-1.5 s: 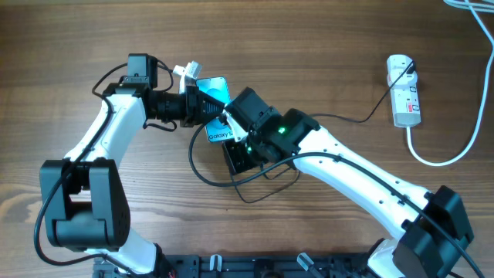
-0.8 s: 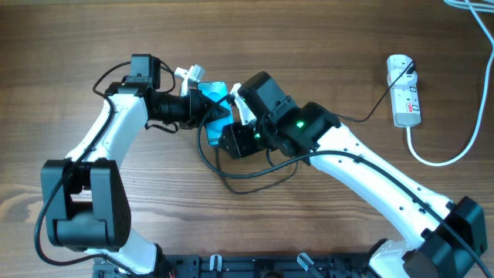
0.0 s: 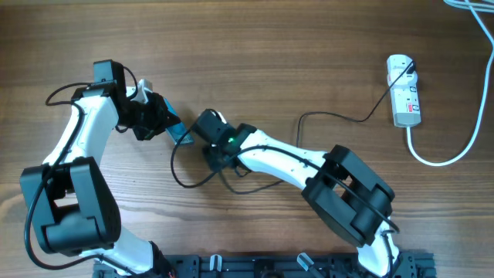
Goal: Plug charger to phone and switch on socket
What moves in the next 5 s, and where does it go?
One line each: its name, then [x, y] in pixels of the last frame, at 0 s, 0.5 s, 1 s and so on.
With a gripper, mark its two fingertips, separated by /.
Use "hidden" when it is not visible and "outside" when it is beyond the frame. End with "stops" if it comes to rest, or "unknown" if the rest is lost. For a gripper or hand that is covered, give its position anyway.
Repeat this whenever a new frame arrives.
blue-screen smartphone: [169, 121] [174, 123] [180, 125] [185, 127] [176, 123] [170, 123] [173, 127] [171, 128] [167, 125] [165, 119] [164, 107]
black charging cable: [298, 144] [304, 145] [310, 147] [316, 148] [316, 148] [316, 148] [317, 148] [320, 147] [319, 147] [317, 148] [314, 150]
robot's left gripper: [178, 122]/[178, 121] [178, 123]/[178, 122] [206, 128]/[206, 127] [205, 123]/[205, 122] [202, 120]/[202, 119] [187, 114]/[187, 113] [189, 131]/[189, 131] [176, 130]/[176, 130] [172, 120]/[172, 119] [171, 117]/[172, 117] [172, 110]/[172, 109]
robot's right gripper: [214, 157]/[226, 151] [246, 183]/[277, 173] [248, 158]/[277, 154] [286, 134]/[314, 136] [269, 155]/[296, 153] [261, 176]/[272, 174] [272, 168]/[283, 165] [268, 169]/[282, 166] [260, 171]/[274, 169] [263, 172]/[264, 172] [256, 178]/[256, 178]

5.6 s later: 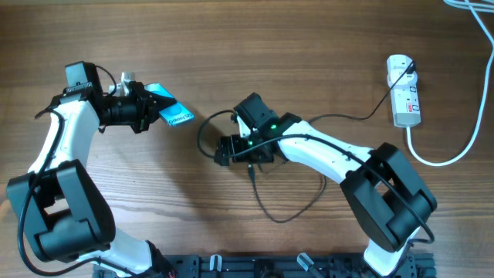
blue-screen smartphone: [167, 105] [167, 105] [166, 104] [165, 103] [162, 104] [161, 105] [162, 105] [162, 106] [166, 101] [174, 93] [192, 99]
black charging cable: [313, 150] [313, 150] [313, 150] [313, 150] [313, 150] [313, 150] [313, 150] [313, 150] [307, 149] [296, 147] [294, 143]
robot's left gripper: [174, 103]/[174, 102] [174, 103]/[174, 102] [174, 102]/[174, 101] [173, 100]/[173, 99] [169, 101]/[169, 100] [168, 102]/[169, 102] [168, 103]/[168, 103] [167, 104]/[168, 103] [167, 104]/[167, 104] [173, 87]/[173, 87] [207, 99]/[208, 99]
robot's right gripper: [216, 160]/[247, 158] [206, 147]/[236, 144] [206, 147]/[236, 144] [206, 147]/[236, 144] [206, 147]/[236, 144] [213, 145]/[243, 142] [248, 171]/[264, 168] [249, 186]/[258, 184] [252, 180]/[252, 180] [217, 164]/[217, 164] [212, 154]/[212, 153]

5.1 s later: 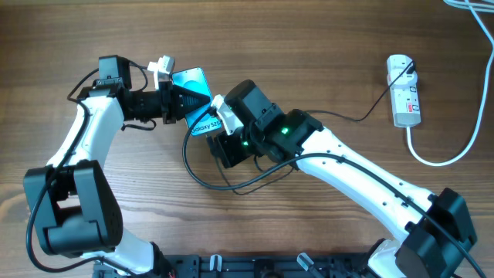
blue-screen smartphone: [197, 101] [197, 102] [197, 103] [197, 103] [197, 103] [200, 106] stops
robot's left gripper: [208, 100]/[208, 100] [208, 101]/[208, 100] [208, 101]/[208, 100] [208, 102]/[208, 102] [208, 102]/[208, 102] [219, 108]/[219, 108] [219, 109]/[219, 108] [218, 111]/[218, 111] [217, 110]/[218, 110] stops
robot's right gripper: [213, 151]/[213, 151] [211, 152]/[211, 152] [212, 155]/[212, 154] [213, 153]/[213, 153] [211, 157]/[212, 157] [223, 162]/[223, 162] [222, 161]/[222, 161] [221, 162]/[221, 162] [219, 160]/[219, 160] [221, 158]/[221, 158] [217, 153]/[217, 153]

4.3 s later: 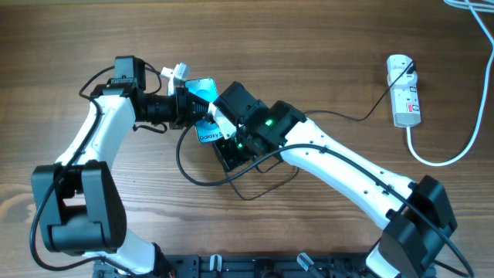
blue-screen smartphone: [205, 110] [203, 109] [201, 108] [203, 111] [207, 113] [207, 110] [205, 107] [203, 111] [205, 127] [210, 135] [214, 133]
robot's left gripper: [217, 110]/[218, 110] [215, 108]/[216, 108] [215, 107]/[215, 107] [215, 114]/[215, 114] [218, 107]/[218, 107] [218, 108]/[218, 108] [217, 108]/[217, 107] [218, 105]/[218, 104] [216, 135]/[216, 135] [211, 140]/[217, 137] [211, 138]/[220, 133]
robot's right gripper: [221, 158]/[221, 158] [217, 155]/[218, 155] [217, 152]/[217, 152] [211, 123]/[211, 123] [218, 141]/[239, 133] [213, 157]/[226, 152] [216, 151]/[217, 151] [198, 145]/[223, 137] [247, 111]/[284, 106] stops

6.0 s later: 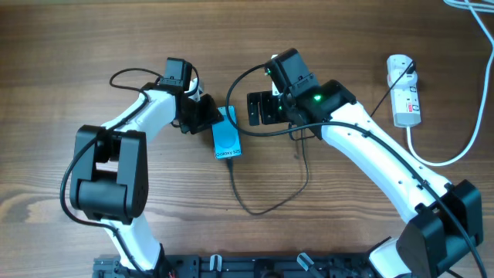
blue-screen smartphone: [225, 133] [230, 133] [234, 132] stops
robot's left gripper: [212, 124]/[223, 119] [223, 125]/[235, 120] [169, 119]/[189, 97] [155, 121]/[173, 97] stops
robot's right gripper: [250, 109]/[287, 104] [250, 109]/[287, 104] [250, 109]/[287, 104] [274, 68]/[317, 69] [446, 79]/[470, 108] [428, 107]/[452, 131] [417, 88]/[442, 111] [417, 90]/[442, 114] [415, 90]/[441, 114] [417, 89]/[443, 112] [411, 90]/[437, 113]

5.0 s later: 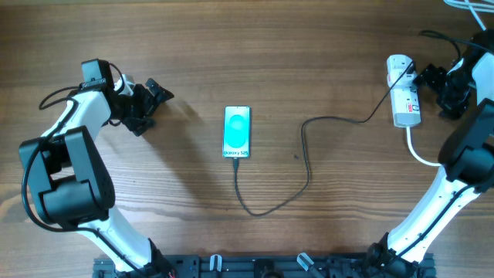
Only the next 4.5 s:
robot's left gripper: [155, 121]/[173, 97] [155, 121]/[173, 97] [155, 121]/[173, 97] [144, 110]/[164, 86] [134, 92]/[162, 75] [156, 148]/[183, 136] [147, 161]/[176, 150] [138, 149]/[171, 145] stops
robot's right gripper: [411, 90]/[437, 113] [429, 78]/[462, 99] [446, 44]/[480, 63] stops

